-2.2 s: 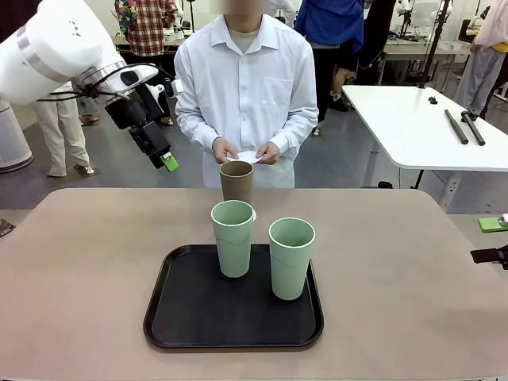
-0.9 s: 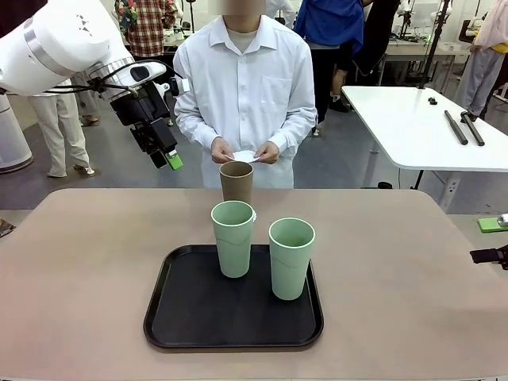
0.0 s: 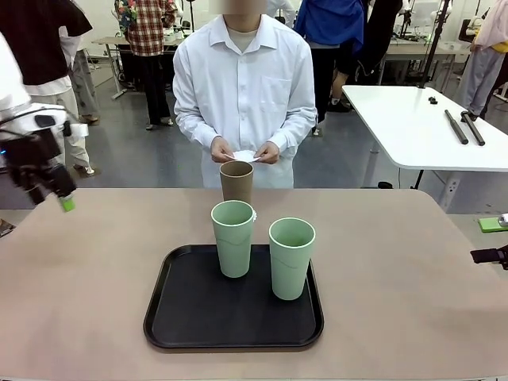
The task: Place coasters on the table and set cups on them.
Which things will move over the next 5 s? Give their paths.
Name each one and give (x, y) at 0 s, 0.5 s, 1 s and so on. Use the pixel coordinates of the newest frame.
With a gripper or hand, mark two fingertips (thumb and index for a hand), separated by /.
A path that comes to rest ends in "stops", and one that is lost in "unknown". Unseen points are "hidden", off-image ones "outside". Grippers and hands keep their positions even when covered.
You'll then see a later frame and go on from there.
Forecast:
white scalloped coaster: (248, 156) (248, 156) (248, 157) (248, 157) (248, 157) (248, 157) (248, 158) (269, 157) (297, 169) (329, 188) (360, 207)
hand on the right: (254, 156)/(258, 160) (254, 157)/(258, 161) (255, 157)/(258, 161) (255, 157)/(258, 161) (254, 157)/(258, 161) (254, 157)/(258, 161) (256, 158)/(259, 162) (279, 155)/(278, 160) (282, 153)/(280, 160) (268, 154)/(267, 161) (254, 154)/(255, 162)
robot's left gripper: (69, 210)/(42, 204) (49, 224)/(18, 219) (33, 211)/(18, 214) outside/(9, 221) outside outside stops

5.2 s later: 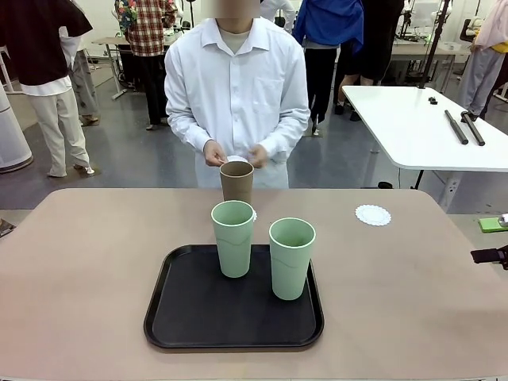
hand on the right: (248, 154)/(250, 162) (240, 158)/(243, 163) (235, 160)/(240, 165) (239, 160)/(243, 165) (246, 160)/(251, 164) stops
robot's right gripper: (473, 257)/(479, 227) (473, 257)/(479, 227) (473, 257)/(479, 227) (457, 227)/(454, 205) (418, 196)/(411, 202) (372, 207)/(367, 232) (366, 210)/(362, 235) (366, 199)/(375, 228) (362, 195)/(369, 219) (341, 230)/(347, 254) (341, 231)/(348, 254)

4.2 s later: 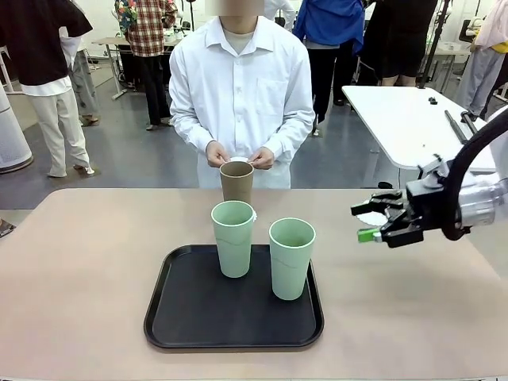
green plastic cup: (291, 259) (291, 259) (291, 259) (291, 259) (291, 259) (291, 259) (290, 258) (289, 258) (288, 258) (286, 256) (288, 247)
robot's right gripper: (351, 212)/(358, 235) (340, 232)/(346, 256) (342, 231)/(348, 255) (331, 232)/(337, 257) (316, 249)/(324, 274) (309, 248)/(319, 277) (294, 252)/(305, 281) (288, 253)/(299, 281) (282, 251)/(290, 279) (274, 256)/(282, 280) (276, 253)/(282, 275)

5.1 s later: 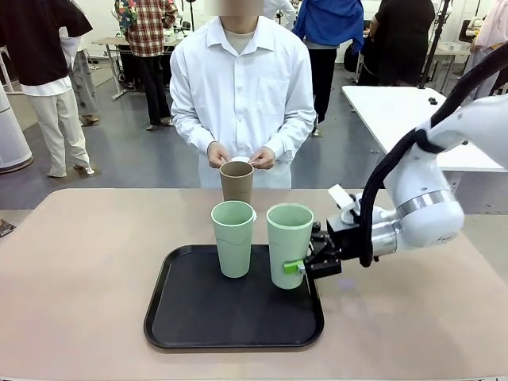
green plastic cup: (289, 245) (293, 189) (295, 167) (311, 163) (385, 141) (412, 128) (413, 129) (413, 130) (398, 152) (390, 174) (383, 181)
robot's right gripper: (276, 249)/(283, 271) (281, 186)/(287, 204) (281, 173)/(286, 192) (288, 171)/(294, 189) (374, 147)/(377, 159) (401, 131)/(401, 141) (400, 135)/(399, 145) (400, 135)/(400, 145) (387, 153)/(390, 164) (378, 177)/(381, 187) (371, 185)/(375, 196)

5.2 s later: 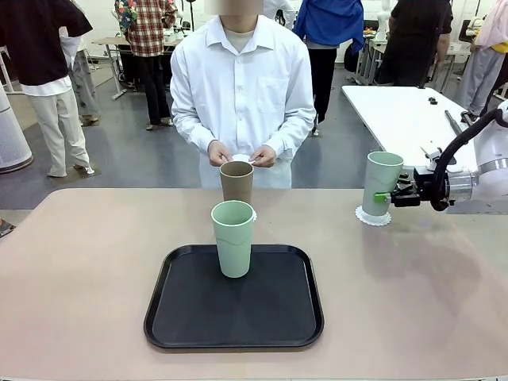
robot's right gripper: (370, 185)/(373, 197) (369, 188)/(373, 200) (369, 190)/(373, 202) (371, 191)/(376, 205) (372, 192)/(377, 206) (374, 196)/(381, 210) (379, 200)/(386, 213) (391, 199)/(399, 212) (428, 172)/(429, 181) (442, 160)/(428, 167) (434, 165)/(412, 173)

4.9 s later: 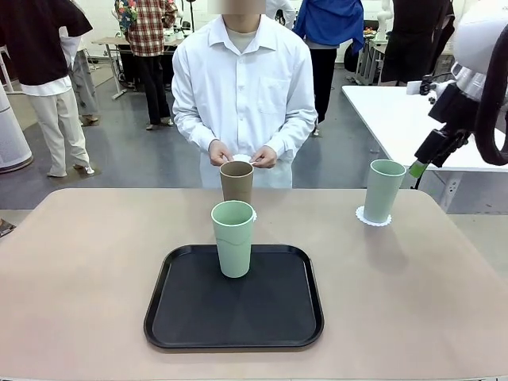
white scalloped coaster: (241, 160) (241, 160) (241, 160) (241, 160) (241, 160) (241, 160) (241, 160) (241, 160) (241, 160) (234, 156) (192, 163)
hand on the left: (233, 160)/(226, 163) (233, 160)/(226, 163) (233, 160)/(226, 163) (233, 160)/(226, 163) (233, 160)/(226, 163) (233, 160)/(226, 163) (233, 160)/(226, 163) (233, 160)/(226, 163) (233, 160)/(226, 163) (221, 156)/(224, 161) (179, 161)/(183, 165)
hand on the right: (250, 160)/(254, 164) (250, 160)/(254, 164) (250, 160)/(254, 164) (250, 160)/(254, 164) (249, 160)/(253, 163) (249, 160)/(253, 163) (249, 160)/(253, 163) (248, 160)/(252, 163) (249, 160)/(253, 163) (245, 154)/(244, 159) (234, 143)/(227, 153)
robot's right gripper: (435, 165)/(415, 174) (430, 163)/(408, 171) (432, 162)/(410, 170) (431, 162)/(409, 170) (439, 167)/(417, 166) (477, 175)/(475, 149) (503, 204)/outside (505, 222)/outside (501, 223)/outside stops

